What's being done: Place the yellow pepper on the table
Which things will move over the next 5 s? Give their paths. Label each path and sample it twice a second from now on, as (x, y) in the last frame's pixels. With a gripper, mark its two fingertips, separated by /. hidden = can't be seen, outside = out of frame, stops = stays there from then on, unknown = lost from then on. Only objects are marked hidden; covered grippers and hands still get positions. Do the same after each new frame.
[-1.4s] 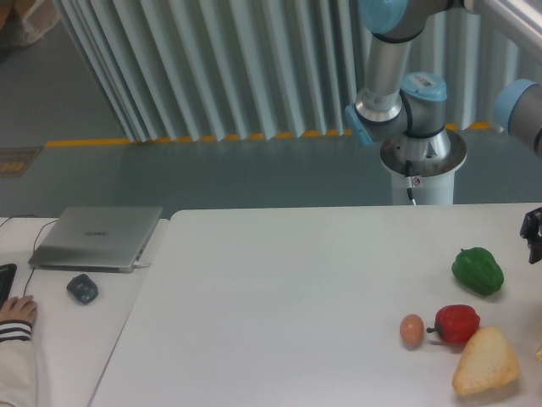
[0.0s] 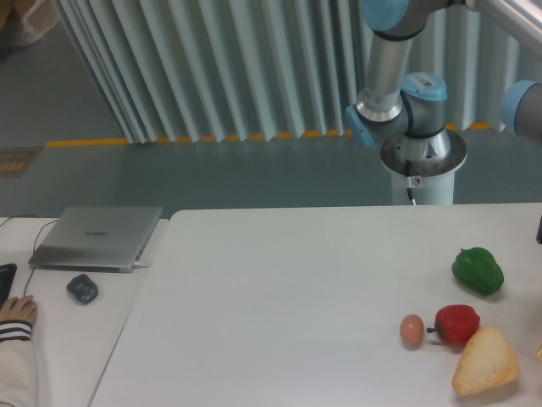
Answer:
yellow bell pepper: hidden hidden hidden hidden hidden hidden hidden hidden (540, 303) (494, 304) (495, 304)
gripper: outside outside outside outside outside outside outside outside outside (492, 310)/(482, 296) (513, 306)/(502, 289)

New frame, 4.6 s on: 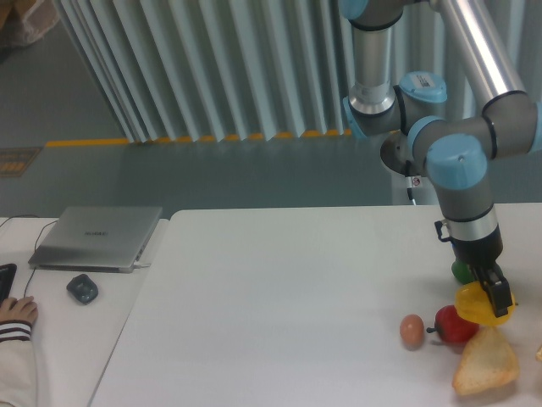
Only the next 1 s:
yellow bell pepper: (484, 304) (498, 304) (506, 305)
gripper: (497, 307)/(487, 293) (519, 310)/(503, 285) (525, 313)/(500, 279)

